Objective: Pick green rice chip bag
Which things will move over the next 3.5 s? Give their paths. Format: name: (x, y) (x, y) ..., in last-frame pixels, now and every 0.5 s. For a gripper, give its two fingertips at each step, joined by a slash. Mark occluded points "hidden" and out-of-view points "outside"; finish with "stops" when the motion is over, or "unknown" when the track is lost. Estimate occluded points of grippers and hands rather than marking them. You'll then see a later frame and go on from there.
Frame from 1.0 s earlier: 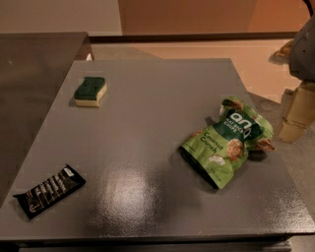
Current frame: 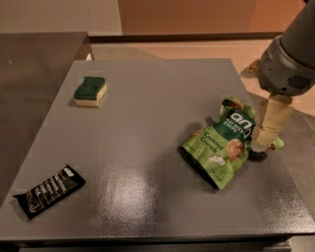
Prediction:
green rice chip bag: (228, 141) (228, 141) (228, 141) (228, 141) (228, 141) (225, 125) (221, 105) (218, 91)
robot gripper: (241, 74)/(255, 149) (228, 85)/(250, 155) (217, 97)/(247, 161) (211, 111)/(242, 163) (212, 124)/(233, 157) (209, 110)/(224, 139) (206, 89)/(220, 118) (204, 74)/(217, 103)

